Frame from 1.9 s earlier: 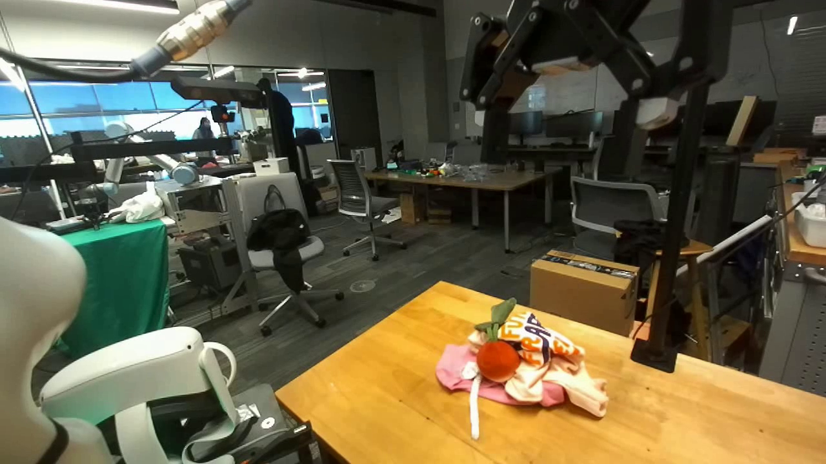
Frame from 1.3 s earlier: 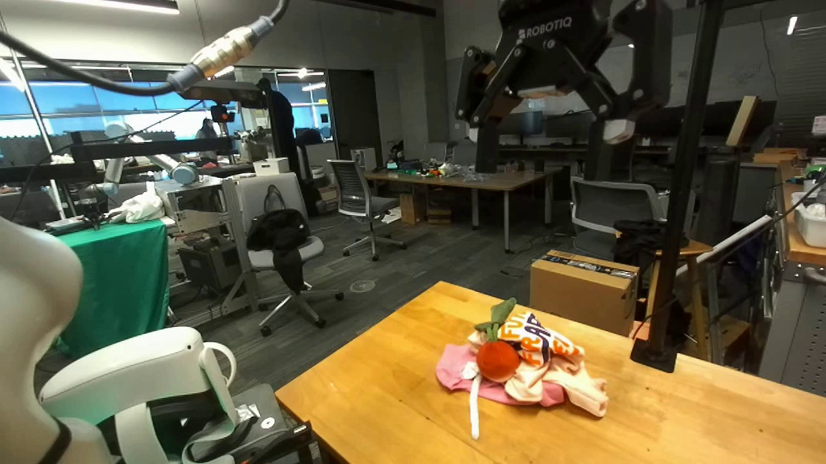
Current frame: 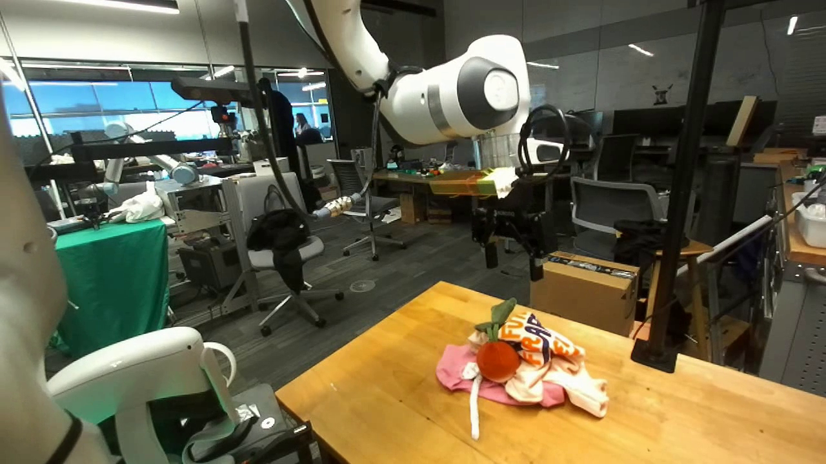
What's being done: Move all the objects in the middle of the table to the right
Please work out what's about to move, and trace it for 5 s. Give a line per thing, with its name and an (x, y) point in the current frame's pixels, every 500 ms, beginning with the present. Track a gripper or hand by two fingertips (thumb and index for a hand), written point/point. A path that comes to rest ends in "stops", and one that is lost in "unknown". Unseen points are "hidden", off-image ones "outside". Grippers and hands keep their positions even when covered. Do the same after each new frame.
red plush radish with green leaves: (497, 352) (497, 352) (497, 352) (497, 352) (497, 353) (498, 354) (499, 356) (508, 356) (526, 352) (552, 340) (677, 325)
peach shirt with printed letters: (542, 358) (542, 358) (542, 358) (542, 358) (543, 359) (543, 359) (544, 360) (551, 360) stops
white rope: (497, 372) (497, 372) (497, 372) (497, 372) (497, 372) (497, 372) (497, 373) (508, 374) (523, 374) stops
pink cloth: (502, 371) (502, 371) (502, 371) (502, 371) (502, 371) (502, 371) (503, 372) (511, 372) (522, 372) stops
gripper: (538, 278)/(496, 267) (526, 304)/(486, 292) (524, 329)/(486, 315) (521, 347)/(484, 329) (509, 354)/(472, 334) (501, 355)/(461, 340) (521, 366)/(479, 359) (522, 366)/(493, 362) (536, 358)/(526, 357) (551, 345)/(542, 344) (673, 322)/(660, 324)

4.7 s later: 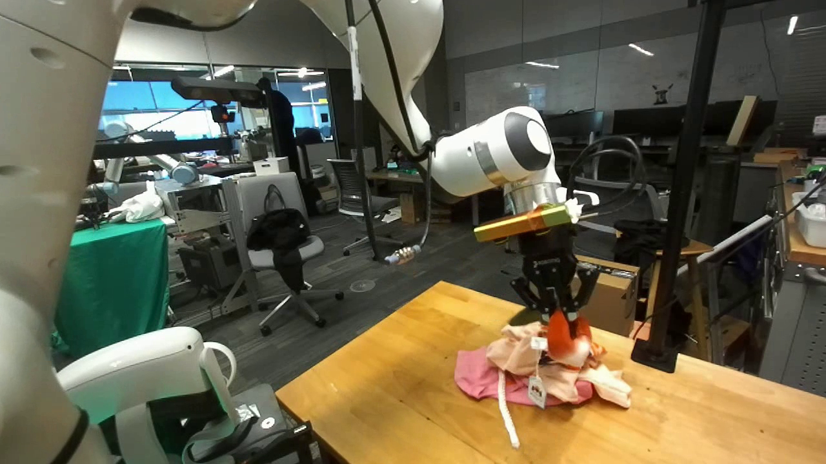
red plush radish with green leaves: (563, 335) (734, 321) hidden hidden hidden hidden hidden hidden hidden hidden hidden
gripper: (573, 337)/(563, 338) (748, 320)/(732, 323) outside outside outside outside (788, 357)/(711, 345) (672, 310)/(611, 302) (612, 307)/(556, 301) (583, 319)/(532, 316) (574, 320)/(526, 316)

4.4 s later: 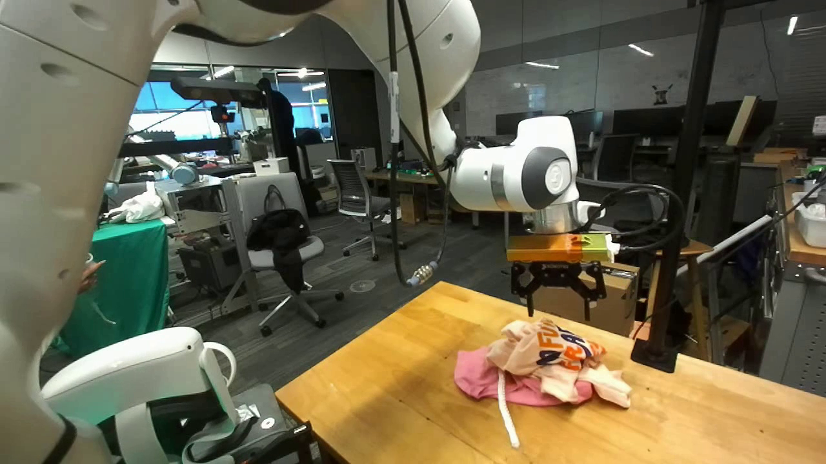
peach shirt with printed letters: (556, 360) (556, 360) (556, 360) (556, 360) (555, 362) (557, 362) (560, 359) (569, 347) (615, 329) (678, 311) (741, 292)
white rope: (525, 374) (525, 374) (525, 374) (525, 374) (525, 374) (525, 374) (525, 374) (529, 370) (536, 368) (545, 367) (554, 366)
human hand: (92, 256)/(105, 263) (91, 262)/(104, 266) (91, 267)/(103, 269) (90, 271)/(102, 272) (91, 275)/(99, 276) (89, 276)/(96, 281) outside outside outside outside (94, 264)/(102, 278)
gripper: (586, 317)/(534, 315) (576, 319)/(527, 316) (565, 337)/(518, 329) (551, 344)/(505, 335) (574, 341)/(528, 339) (575, 357)/(541, 357) (571, 346)/(563, 346) (591, 318)/(587, 318) (651, 271)/(646, 272) (728, 210)/(723, 212) (770, 205)/(764, 206)

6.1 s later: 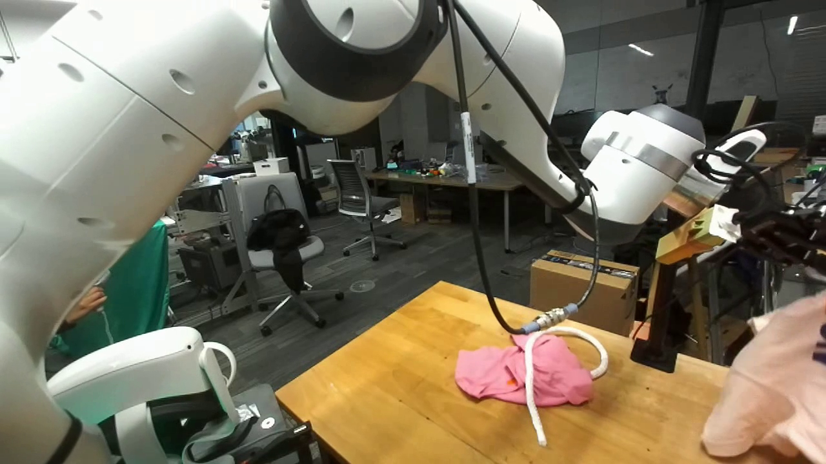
peach shirt with printed letters: (779, 383) (768, 427) stops
human hand: (98, 286)/(106, 298) outside outside outside outside outside outside (93, 268)/(99, 273) (97, 265)/(107, 269) stops
gripper: outside outside/(796, 280) (769, 274)/(702, 283) (679, 311)/(619, 309) (587, 321)/(537, 316) (532, 327)/(487, 321) (548, 336)/(503, 332) (550, 352)/(507, 349) (539, 345)/(498, 343) stops

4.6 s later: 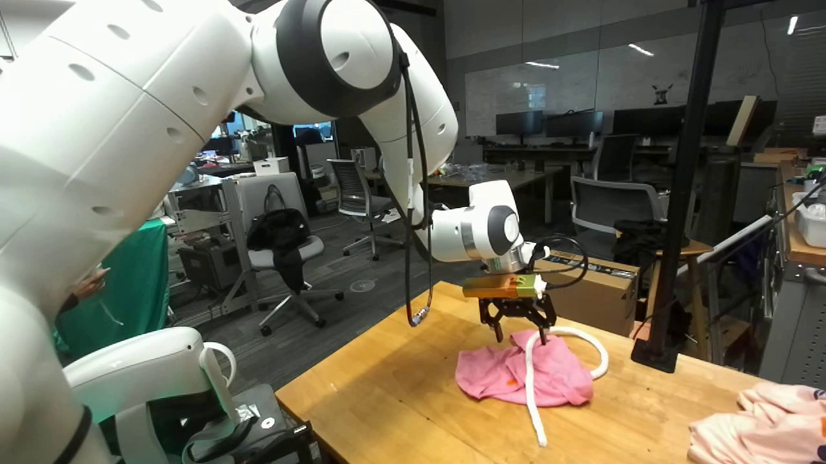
white rope: (555, 366) (555, 366) (555, 366) (555, 362) (554, 349) (553, 336) (550, 312) (549, 274) (536, 234) (529, 211) (515, 207)
pink cloth: (527, 371) (527, 371) (527, 371) (527, 371) (527, 371) (527, 371) (526, 371) (522, 367) (507, 360) stops
gripper: (543, 341)/(502, 339) (541, 349)/(501, 346) (548, 356)/(507, 353) (544, 362)/(526, 360) (541, 357)/(536, 356) (541, 321)/(536, 321) (529, 272)/(524, 272) (530, 225)/(525, 226) (529, 181)/(524, 182) (533, 141)/(527, 143) (511, 141)/(506, 141)

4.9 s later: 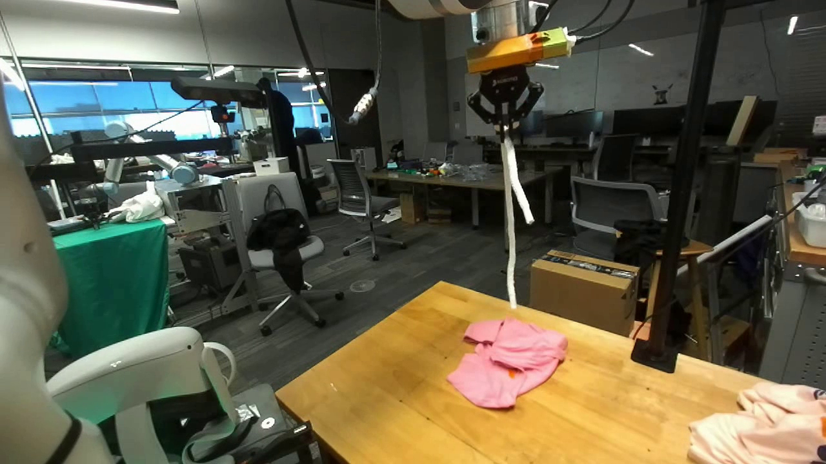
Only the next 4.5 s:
white rope: (514, 204) (522, 232) (556, 271) (545, 300) (560, 339) (554, 382) (524, 412) (532, 428) (547, 429) (568, 432)
gripper: (512, 139)/(507, 140) (529, 160)/(524, 161) (551, 180)/(544, 181) (550, 206)/(541, 207) (568, 248)/(559, 249) (559, 288)/(549, 287) (543, 336)/(534, 334) (545, 369)/(536, 367) (565, 369)/(557, 367) (596, 376)/(589, 374)

